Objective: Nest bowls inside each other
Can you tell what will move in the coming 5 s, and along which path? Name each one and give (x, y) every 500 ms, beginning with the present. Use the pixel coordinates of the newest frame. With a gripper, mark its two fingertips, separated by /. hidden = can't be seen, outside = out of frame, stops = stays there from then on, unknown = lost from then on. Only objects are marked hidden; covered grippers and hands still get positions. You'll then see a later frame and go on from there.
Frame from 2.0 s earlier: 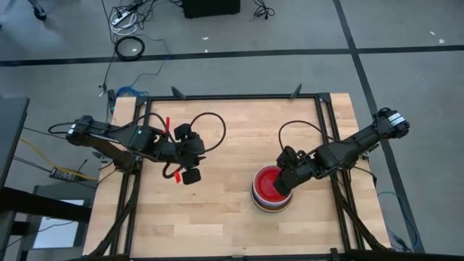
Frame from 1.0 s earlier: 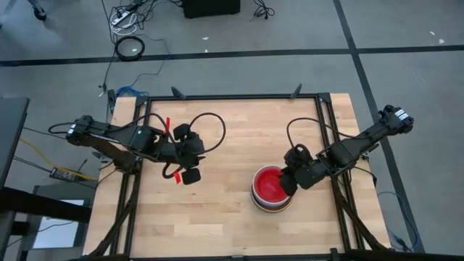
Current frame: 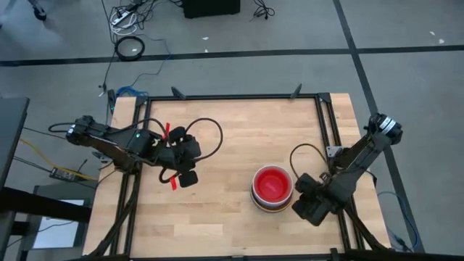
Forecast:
stack of nested bowls: (272, 188) (264, 185) (256, 182) (248, 179) (239, 177) stops
robot's left gripper: (199, 153)/(201, 159) (199, 154)/(201, 159) (199, 153)/(201, 158) (199, 153)/(200, 158) (181, 147)/(183, 152) (174, 143)/(177, 149) (184, 157)/(185, 163) (197, 173)/(194, 180) (190, 147)/(189, 153) (177, 150)/(176, 156) (182, 153)/(182, 158)
robot's right gripper: (304, 197)/(308, 192) (291, 198)/(295, 193) (279, 189)/(283, 185) (259, 176)/(263, 172) (260, 172)/(263, 168) (274, 186)/(273, 180) (298, 175)/(294, 167) (289, 173)/(283, 165) (274, 139)/(269, 132) (287, 141)/(283, 134) (287, 149)/(284, 143)

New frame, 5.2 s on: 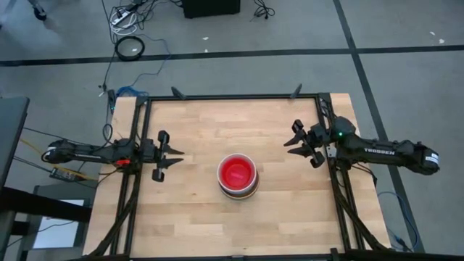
robot's left gripper: (184, 154)/(183, 160) (184, 154)/(184, 159) (185, 152)/(185, 157) (185, 145)/(185, 150) stops
robot's right gripper: (287, 151)/(284, 145) (301, 152)/(298, 146) (298, 159)/(294, 153) (294, 164)/(291, 159) (291, 160)/(288, 154) (291, 160)/(288, 154) (296, 159)/(293, 153) (333, 172)/(328, 167) (344, 163)/(338, 157) (351, 169)/(344, 163) (350, 166)/(342, 161)

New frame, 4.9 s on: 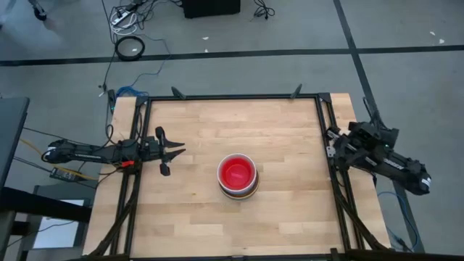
robot's right gripper: (342, 164)/(335, 159) (380, 175)/(372, 170) (366, 174)/(358, 170) (330, 172)/(324, 167) (312, 168)/(307, 162) (300, 165)/(295, 160) (293, 160)/(290, 155) stops

